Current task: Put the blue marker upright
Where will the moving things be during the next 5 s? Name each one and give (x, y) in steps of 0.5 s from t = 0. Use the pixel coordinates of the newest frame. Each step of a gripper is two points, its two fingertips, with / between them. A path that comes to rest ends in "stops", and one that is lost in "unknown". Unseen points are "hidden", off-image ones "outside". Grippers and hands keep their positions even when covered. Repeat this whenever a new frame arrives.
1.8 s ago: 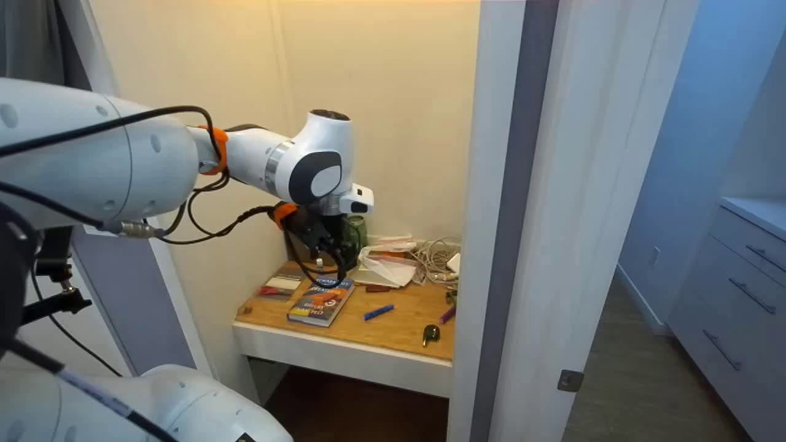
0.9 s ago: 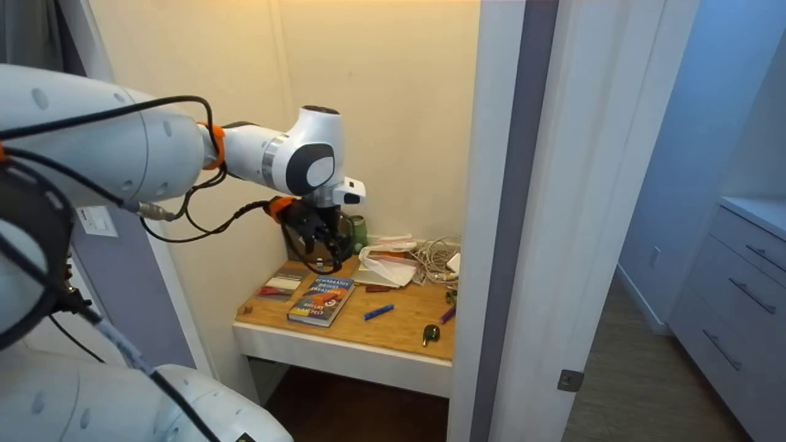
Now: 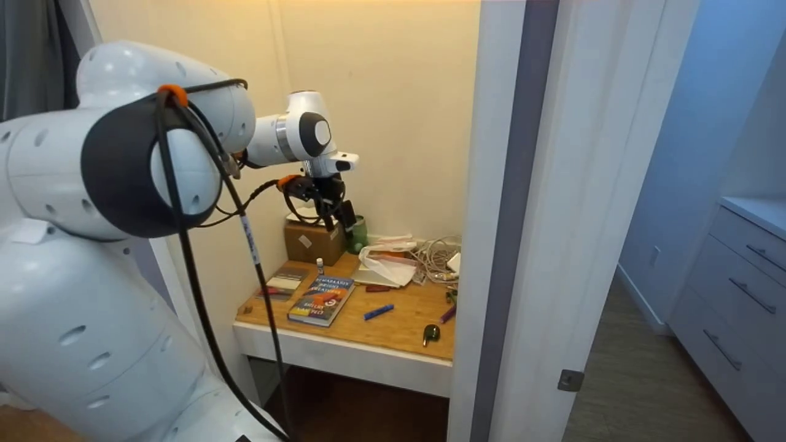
gripper: (351, 238)/(333, 231) (350, 238)/(333, 230) (360, 244)/(342, 236) (368, 254)/(349, 246) (371, 271)/(353, 263) (372, 272)/(354, 264) (376, 284)/(357, 275) (381, 301)/(363, 290) (380, 309)/(363, 296) (384, 308)/(368, 294) (388, 310)/(372, 296)

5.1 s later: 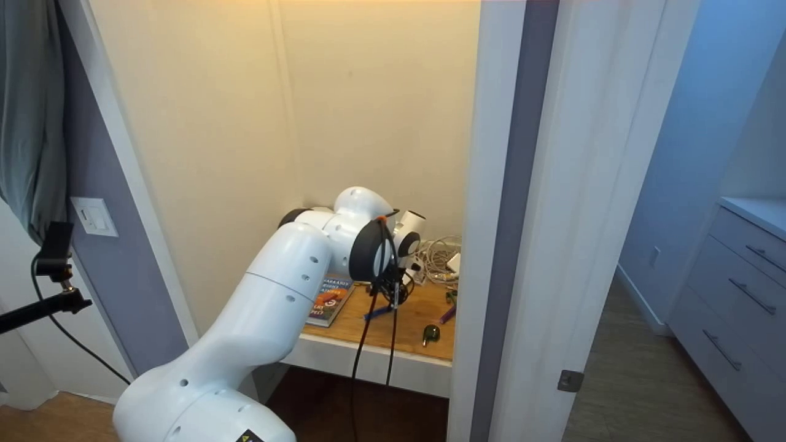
gripper: (389, 311)/(373, 297) (387, 312)/(378, 304) (388, 314)/(379, 305) (391, 318)/(380, 307) (391, 318)/(380, 308) (386, 316)/(383, 312) (384, 313)/(381, 310) (387, 301)/(383, 299) (384, 299)/(380, 296) stops

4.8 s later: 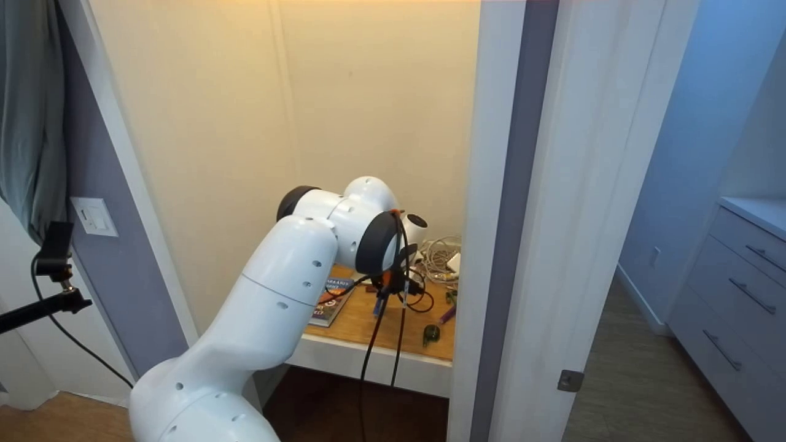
blue marker: (379, 302) (377, 299) (382, 293) (387, 289) (389, 287) hidden hidden hidden hidden hidden hidden
gripper: (383, 298)/(379, 296) (380, 295)/(376, 293) (384, 292)/(380, 291) (391, 284)/(387, 283) (394, 280)/(390, 279) stops

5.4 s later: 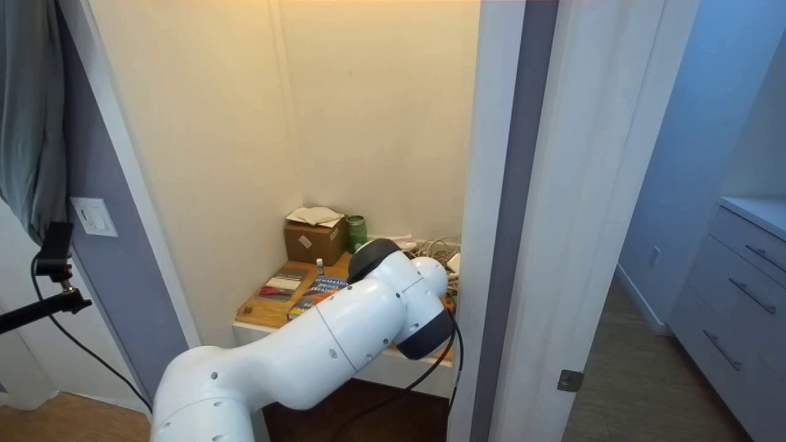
gripper: (400, 277)/(396, 277) (401, 278)/(397, 277) (404, 280)/(394, 280) (410, 283)/(389, 283) (403, 281)/(380, 280) (401, 282)/(377, 279) (389, 279)/(365, 272) (391, 277)/(367, 268) (385, 278)/(361, 271) (382, 279)/(359, 270) (385, 272)/(362, 263)

